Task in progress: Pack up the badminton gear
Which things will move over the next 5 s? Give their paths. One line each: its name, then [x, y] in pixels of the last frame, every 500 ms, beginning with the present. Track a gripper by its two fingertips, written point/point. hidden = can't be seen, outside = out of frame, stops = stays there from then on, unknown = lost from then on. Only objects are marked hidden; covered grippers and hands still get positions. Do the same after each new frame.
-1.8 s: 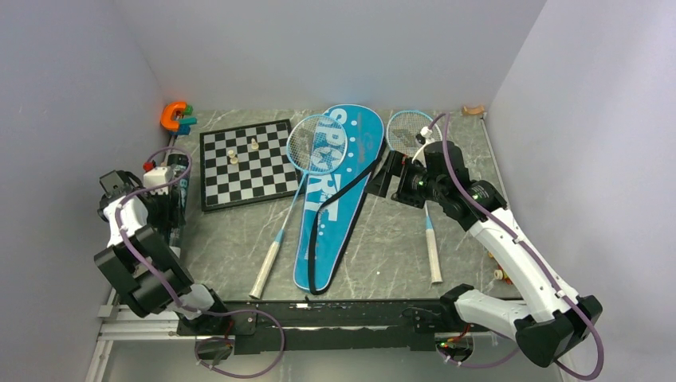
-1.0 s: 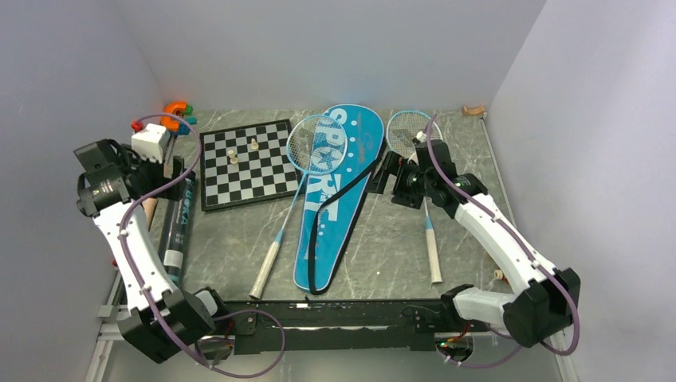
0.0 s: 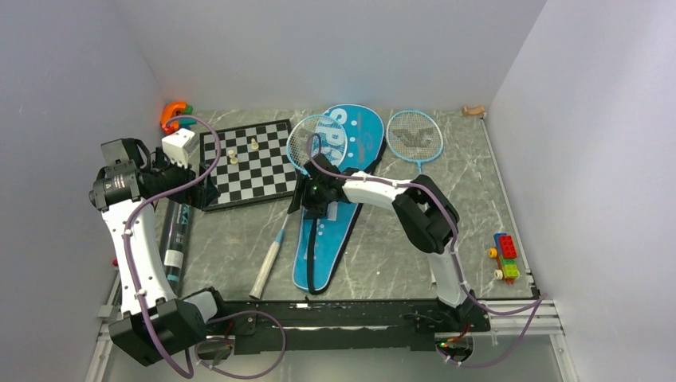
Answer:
blue badminton racket: [299, 190] [299, 190] [299, 190] [301, 188] [310, 176] [373, 175] [405, 196] stops
robot's left gripper: [192, 181]/[220, 192] [194, 185]/[220, 197] [194, 186]/[221, 198] [194, 187]/[221, 200] [214, 199]/[238, 213] [257, 207]/[276, 229] [318, 191]/[330, 217] [341, 205]/[354, 225] [346, 204]/[356, 221] [351, 210]/[352, 212] [347, 206]/[347, 206]
robot's right gripper: [289, 212]/[304, 217] [286, 208]/[300, 213] [283, 207]/[297, 212] [281, 209]/[290, 213] [301, 200]/[301, 200] [358, 186]/[359, 187] [398, 208]/[398, 208] [396, 212]/[400, 214] [390, 201]/[407, 211] stops

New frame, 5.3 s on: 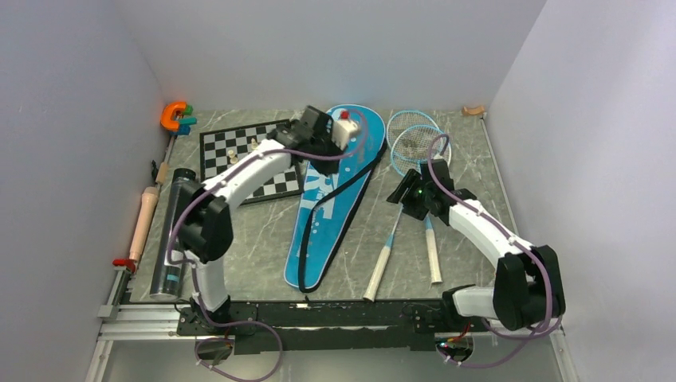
blue and black racket bag: [336, 188] [336, 188] [336, 188] [336, 188] [336, 188] [336, 188] [335, 189] [334, 195] [336, 206] [340, 210] [345, 208]
robot's left gripper: [339, 173]/[339, 173] [340, 193]/[350, 205] [340, 203]/[350, 217] [349, 210]/[350, 212] [348, 209]/[348, 209] [333, 191]/[336, 195] [330, 192]/[334, 196] [331, 199]/[337, 208] [342, 205]/[348, 216] [345, 218]/[353, 237] [343, 221]/[346, 229]
robot's right gripper: [389, 199]/[403, 210] [374, 195]/[391, 207] [382, 186]/[400, 200] [385, 192]/[401, 205] [390, 195]/[404, 207] [372, 198]/[386, 210] [359, 168]/[368, 176] [363, 178]/[364, 178] [364, 179]/[365, 179] [370, 181]/[370, 181] [372, 175]/[372, 175]

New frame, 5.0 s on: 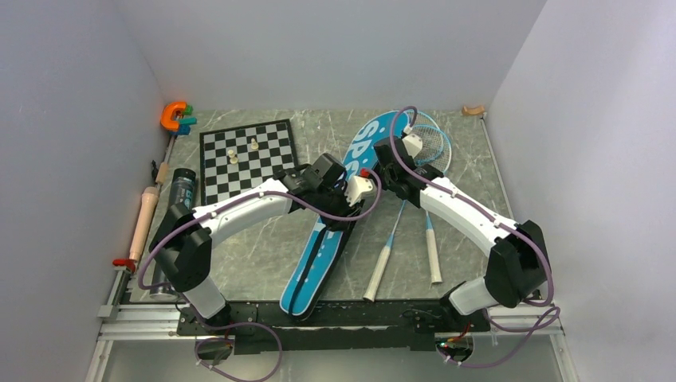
blue and black racket bag: [345, 208] [342, 208] [344, 204] [346, 203] [342, 207] [341, 210] [341, 213] [336, 214] [329, 214] [322, 212] [320, 210]
robot's left gripper: [343, 221]/[347, 229] [340, 222]/[340, 222] [331, 215]/[331, 215] [331, 212]/[331, 212] [333, 211]/[333, 211] [330, 194]/[344, 217] [345, 188]/[359, 213] [333, 188]/[350, 212] [336, 199]/[336, 199] [321, 193]/[321, 193] [312, 190]/[312, 190]
robot's right gripper: [372, 175]/[372, 175] [371, 174]/[372, 174] [371, 182]/[379, 187] [368, 186]/[387, 202] [365, 188]/[375, 198] [369, 182]/[369, 183] [368, 181]/[368, 182] [367, 179]/[368, 180] [356, 177]/[357, 178] [340, 165]/[353, 178] [374, 148]/[392, 166]

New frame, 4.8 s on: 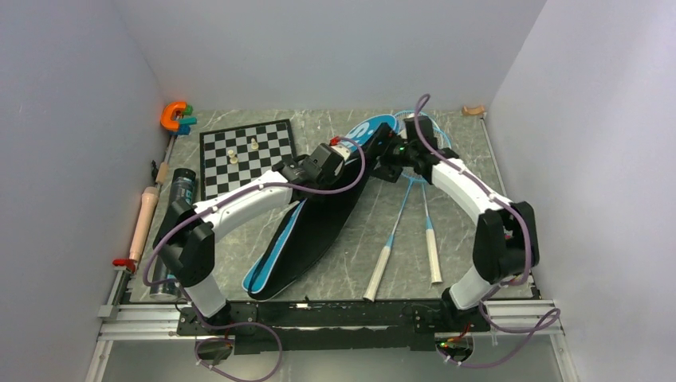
blue badminton racket: [405, 197] [405, 197] [405, 197] [399, 197] [394, 193] [388, 224] [375, 243] [362, 239] [360, 221] [355, 209] [352, 202]
blue and black racket bag: [320, 209] [320, 211] [320, 211] [320, 210] [319, 208] [324, 202] [328, 199] [332, 200] [335, 201] [335, 205] [336, 209]
robot's left gripper: [315, 190]/[315, 190] [311, 193]/[311, 193] [313, 194]/[313, 194] [315, 194]/[315, 194] [313, 193]/[313, 193] [325, 180]/[325, 180] [326, 184]/[326, 184] [330, 186]/[330, 186] [338, 189]/[338, 189] [337, 191]/[337, 191] [340, 194]/[340, 194]
robot's right gripper: [354, 154]/[371, 172] [387, 176]/[407, 192] [395, 193]/[412, 204] [394, 200]/[401, 204] [392, 198]/[392, 198] [400, 236]/[400, 236] [374, 253]/[374, 253] [362, 250]/[362, 250] [358, 218]/[358, 218] [351, 203]/[351, 203] [353, 197]/[353, 197]

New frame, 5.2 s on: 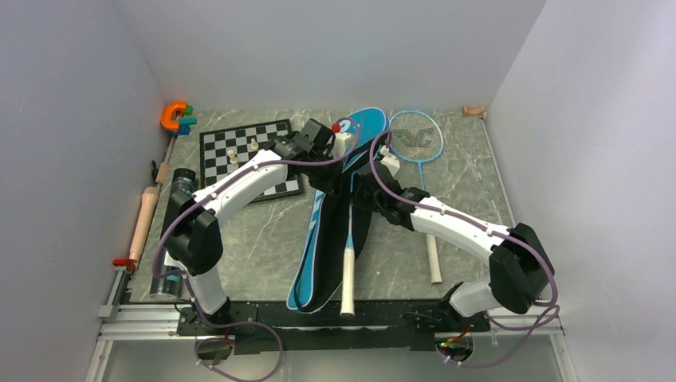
blue badminton racket: [352, 202] [349, 213] [347, 214] [344, 211] stops
blue badminton racket: [422, 184] [422, 184] [422, 184] [422, 184] [419, 183] [410, 186] [399, 193] [399, 194] [397, 204] [395, 237] [377, 256]
robot's left gripper: [340, 195]/[340, 195] [336, 198]/[336, 198] [332, 194]/[332, 194] stops
robot's right gripper: [351, 197]/[351, 197] [336, 191]/[352, 196] [402, 174]/[421, 188] [414, 197]/[430, 206] [418, 194]/[430, 199] [399, 200]/[401, 201] [397, 198]/[406, 204] [400, 196]/[404, 198] [398, 208]/[398, 208] [397, 243]/[397, 243] [379, 271]/[379, 271]

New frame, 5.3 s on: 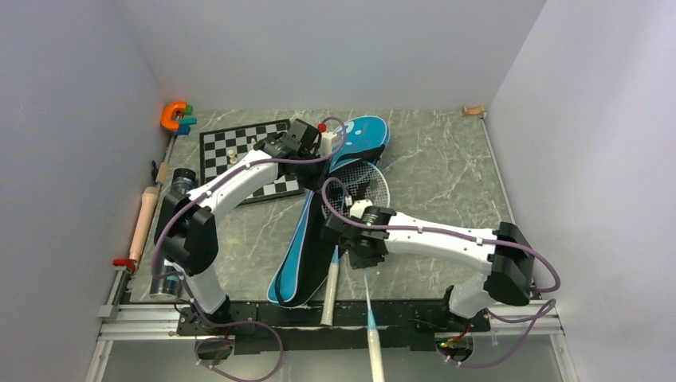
blue badminton racket: [341, 212] [342, 213] [344, 214] [346, 214] [345, 214] [342, 214] [342, 213] [342, 213] [342, 213] [350, 213] [356, 212]
blue badminton racket: [364, 254] [348, 241] [338, 233] [340, 235] [339, 236] [335, 235] [339, 226] [340, 216] [339, 211] [346, 211] [352, 211]
robot's left gripper: [328, 193]/[328, 193] [331, 195]/[331, 195] [330, 192]/[330, 192] [333, 196]/[333, 196] [333, 196]/[333, 196] [332, 198]/[332, 198] [332, 202]/[332, 202] [333, 202]/[333, 202] [333, 201]/[333, 201] [333, 201]/[333, 201] [341, 199]/[341, 199]
robot's right gripper: [365, 263]/[365, 263] [339, 230]/[339, 230] [333, 218]/[334, 218] [344, 232]/[351, 231] [335, 238]/[344, 238] [333, 237]/[333, 237] [338, 228]/[338, 228] [340, 216]/[340, 216] [340, 209]/[340, 209] [339, 204]/[340, 204] [344, 204]/[363, 207]

